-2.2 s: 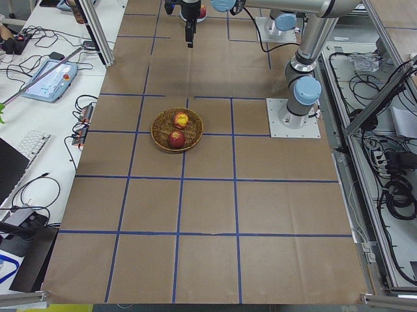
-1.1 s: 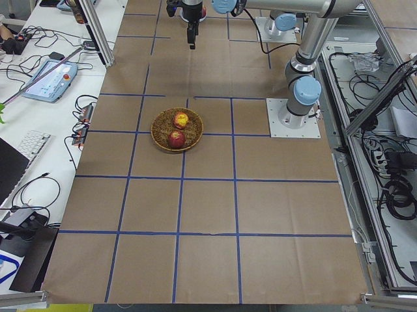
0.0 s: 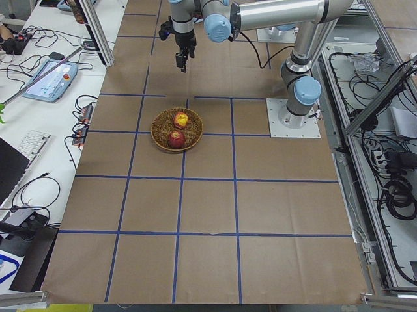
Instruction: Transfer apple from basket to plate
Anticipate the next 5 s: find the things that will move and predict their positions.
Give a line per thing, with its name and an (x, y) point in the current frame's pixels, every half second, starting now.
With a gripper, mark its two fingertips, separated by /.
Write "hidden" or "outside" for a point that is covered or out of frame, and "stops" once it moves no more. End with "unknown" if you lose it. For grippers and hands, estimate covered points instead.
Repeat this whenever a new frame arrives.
yellow-red apple: (181, 120) (181, 120) (181, 120) (181, 120) (181, 120) (181, 121) (180, 111) (179, 88) (181, 76) (183, 66) (186, 57)
robot's left gripper: (185, 71)/(192, 58) (174, 102)/(183, 89) (173, 118)/(184, 107) (178, 123)/(188, 111) (178, 126)/(188, 114) (177, 127)/(186, 118) (177, 122)/(183, 115) (178, 89)/(182, 83) (181, 62)/(184, 56) (184, 60)/(187, 54) (186, 62)/(188, 57)

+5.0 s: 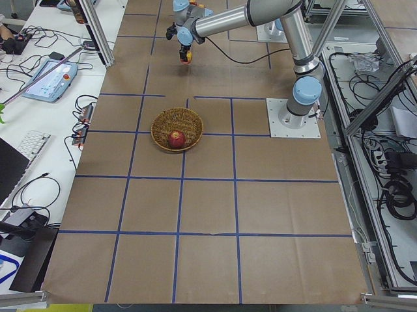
yellow-red apple: (186, 57) (186, 58) (186, 59) (186, 60) (186, 60) (186, 60) (186, 60) (186, 59) (185, 58) (184, 57) (183, 37)
robot's left gripper: (186, 62)/(188, 56) (186, 63)/(188, 57) (185, 63)/(189, 54) (180, 49)/(185, 39) (191, 41)/(195, 29) (194, 44)/(199, 33) (195, 49)/(200, 37) (198, 52)/(202, 40) stops
robot's right gripper: outside outside outside outside outside (185, 26)/(187, 16) (181, 49)/(183, 40) (182, 62)/(184, 52) (184, 64)/(186, 55) (183, 61)/(184, 55) (180, 41)/(181, 35)

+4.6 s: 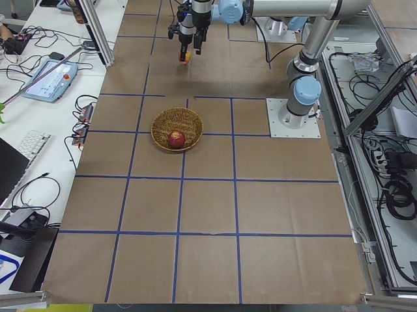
yellow-red apple: (184, 57) (183, 35) (182, 20) hidden hidden hidden hidden hidden hidden hidden hidden
robot's right gripper: (182, 60)/(183, 54) (180, 37)/(181, 31) (182, 7)/(181, 1) outside (192, 0)/outside (192, 3)/outside (193, 3)/outside outside outside outside outside

